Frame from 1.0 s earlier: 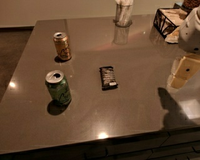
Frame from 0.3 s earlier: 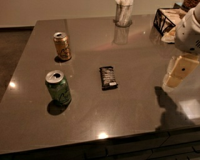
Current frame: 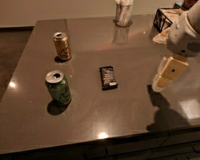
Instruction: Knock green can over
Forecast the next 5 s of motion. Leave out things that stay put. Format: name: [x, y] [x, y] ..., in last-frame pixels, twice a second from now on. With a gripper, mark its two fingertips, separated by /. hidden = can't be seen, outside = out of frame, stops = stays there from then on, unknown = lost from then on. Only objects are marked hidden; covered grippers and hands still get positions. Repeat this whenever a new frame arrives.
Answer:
green soda can: [59, 88] [59, 88] [59, 88] [59, 88] [59, 88] [59, 88] [59, 88] [59, 88] [59, 88] [60, 88] [64, 85]
robot gripper: [156, 89]/[153, 40] [135, 91]/[132, 44] [117, 94]/[112, 51] [115, 96]/[111, 52] [104, 97]/[102, 52] [89, 97]/[88, 52] [74, 99]/[76, 56] [62, 104]/[66, 61] [52, 103]/[57, 66] [50, 94]/[54, 71] [54, 90]/[58, 68]

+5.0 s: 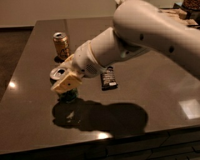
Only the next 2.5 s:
green soda can: [64, 85] [73, 85] [82, 86] [86, 87] [80, 91] [69, 93]
robot gripper: [54, 90]/[58, 68] [63, 92]/[66, 70] [72, 94]/[73, 71] [77, 96]/[77, 74] [72, 100]/[72, 78] [70, 109]/[71, 79]

